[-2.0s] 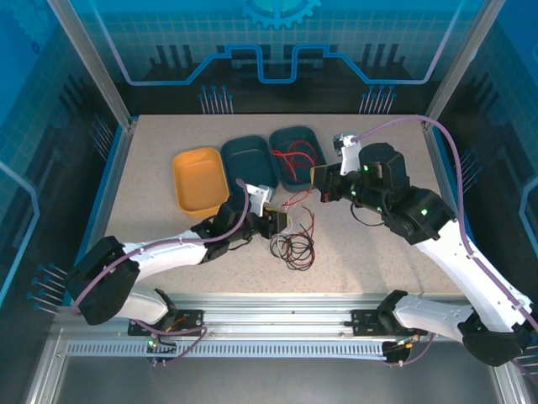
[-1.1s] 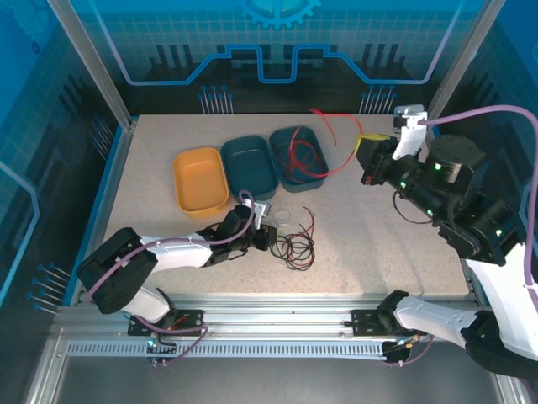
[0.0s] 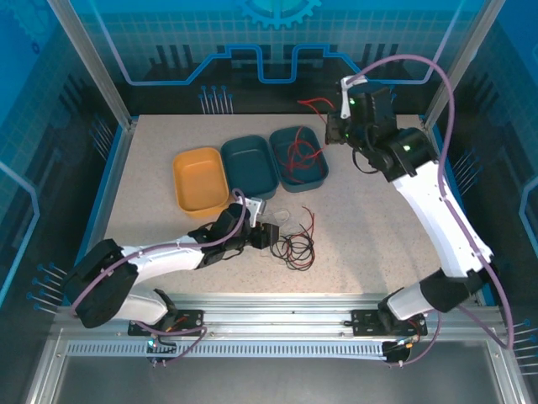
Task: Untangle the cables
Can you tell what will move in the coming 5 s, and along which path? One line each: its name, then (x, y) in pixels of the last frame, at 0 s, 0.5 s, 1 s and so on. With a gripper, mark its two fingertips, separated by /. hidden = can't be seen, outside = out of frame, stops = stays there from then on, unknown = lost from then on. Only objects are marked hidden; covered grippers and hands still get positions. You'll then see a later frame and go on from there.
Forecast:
red cable: (313, 136) (303, 140) (299, 145) (298, 150) (296, 156) (296, 160) stops
robot's left gripper: (266, 227)/(278, 230) (255, 222)/(279, 228) (248, 219)/(273, 224) (246, 218)/(272, 223) (244, 220)/(270, 224) (244, 220)/(270, 224) (243, 221)/(269, 224) (240, 221)/(266, 224) (243, 225)/(269, 226) (248, 229)/(274, 229) (248, 229)/(275, 229)
robot's right gripper: (335, 117)/(335, 117) (314, 119)/(314, 119) (311, 123)/(311, 123) (313, 135)/(313, 135) (312, 149)/(312, 149) (312, 157)/(312, 157) (308, 161)/(315, 159) (303, 156)/(329, 150) (317, 199)/(348, 199) (302, 225)/(320, 227) (299, 228)/(309, 230)

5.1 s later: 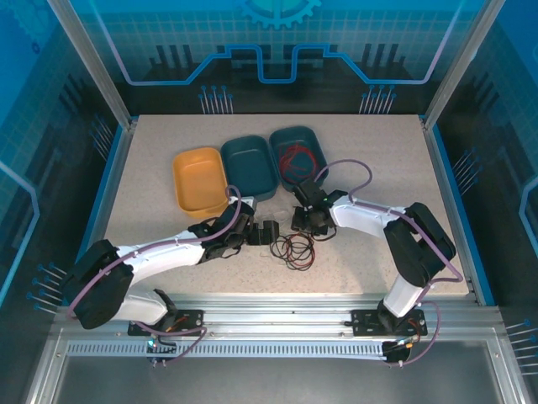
red cable: (303, 239) (301, 238) (301, 230) (304, 215) (322, 200) (316, 179) (306, 156) (301, 143) (301, 146) (301, 151) (300, 158)
robot's right gripper: (298, 226)/(307, 229) (301, 227)/(303, 227) (302, 216)/(302, 216) (312, 202)/(312, 202) (328, 187)/(328, 187) (323, 167)/(323, 167) (303, 137)/(303, 137) (301, 120)/(301, 120) (300, 125)/(300, 125) (303, 131)/(303, 131) (297, 143)/(297, 143)

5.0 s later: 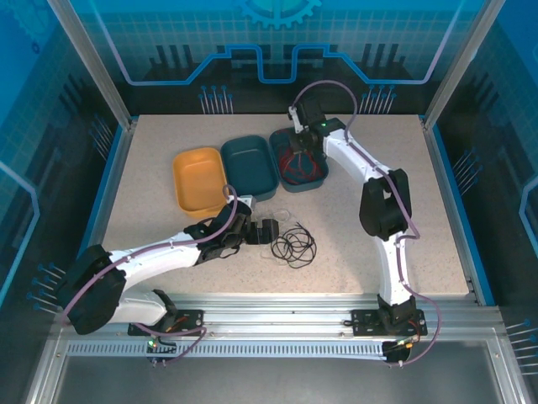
white cable: (278, 219) (278, 219) (278, 219) (278, 219) (278, 219) (278, 219) (278, 219) (278, 219) (278, 218) (275, 206) (274, 186)
robot's left gripper: (248, 227)/(274, 227) (248, 227)/(274, 227) (247, 227)/(273, 227) (245, 226)/(271, 226) (244, 227)/(271, 226) (246, 215)/(271, 213) (250, 217)/(266, 215) (253, 218)/(261, 216) (255, 215)/(255, 215) (259, 197)/(259, 197) (258, 166)/(258, 166)
robot's right gripper: (297, 143)/(297, 143) (297, 150)/(297, 150) (298, 156)/(302, 155) (296, 154)/(307, 152) (301, 162)/(330, 159) (326, 196)/(358, 200) (331, 212)/(362, 217) stops

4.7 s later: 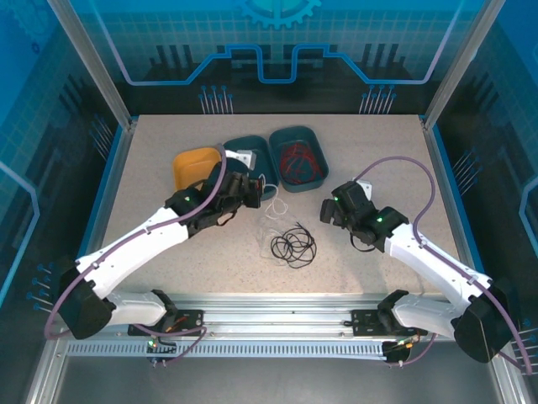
white cable: (273, 199) (274, 178) (282, 179) (283, 187) (284, 189) (279, 181) (273, 174) (264, 165) (246, 150) (216, 130) (230, 141)
robot's left gripper: (259, 185)/(259, 185) (260, 161)/(260, 161) (267, 163)/(267, 163) (273, 174)/(273, 174) (273, 172)/(273, 172) (262, 162)/(262, 162) (226, 144)/(226, 144) (218, 118)/(218, 118) (210, 107)/(210, 107) (185, 101)/(185, 101) (189, 102)/(189, 102)
robot's right gripper: (330, 209)/(361, 215) (326, 209)/(357, 215) (303, 199)/(325, 198) (299, 194)/(314, 191) (290, 198)/(303, 194) (303, 195)/(306, 195) (326, 205)/(333, 207) (317, 206)/(342, 213) (319, 197)/(344, 205) (342, 191)/(361, 199) (349, 196)/(367, 206)

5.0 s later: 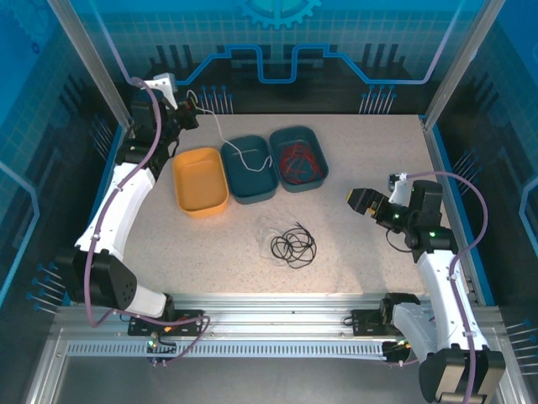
white cable: (230, 141) (216, 122) (235, 152) (238, 164) (242, 175) (244, 179) stops
white cable: (271, 241) (271, 241) (271, 241) (271, 241) (271, 241) (271, 241) (271, 241) (271, 241) (271, 241) (271, 239) (271, 227)
robot's left gripper: (189, 102)/(189, 102) (202, 102)/(202, 102) (220, 115)/(220, 115) (237, 143)/(237, 143) (241, 155)/(256, 153) (240, 153)/(268, 154) (237, 220)/(265, 219) (244, 231)/(259, 229) (254, 227)/(262, 226) (258, 227)/(258, 227) (260, 208)/(260, 208)
robot's right gripper: (349, 196)/(367, 206) (347, 198)/(367, 208) (346, 202)/(368, 214) (345, 204)/(372, 214) (345, 206)/(375, 215) (346, 205)/(376, 213) (348, 204)/(378, 213) (347, 204)/(377, 214) (346, 202)/(375, 212) (340, 203)/(368, 213) (310, 210)/(338, 212)

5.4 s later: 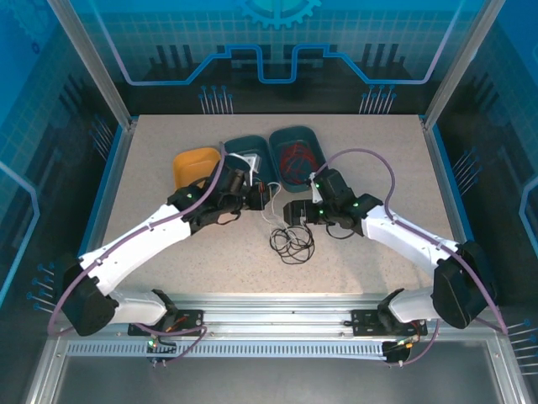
white cable: (275, 213) (274, 192) (266, 171) (251, 160) (247, 145) (249, 141) (248, 149) (248, 157) (250, 166) (256, 170) (260, 175)
robot's left gripper: (268, 193)/(268, 193) (271, 170)/(271, 170) (260, 142)/(260, 142) (242, 121)/(242, 121) (236, 108)/(236, 108) (244, 99)/(244, 99) (249, 112)/(249, 112) (247, 127)/(247, 127) (242, 141)/(250, 142) (239, 145)/(252, 146) (248, 169)/(259, 170)
robot's right gripper: (288, 214)/(315, 212) (286, 213)/(313, 212) (289, 212)/(316, 210) (290, 212)/(318, 211) (295, 208)/(324, 207) (300, 207)/(329, 207) stops

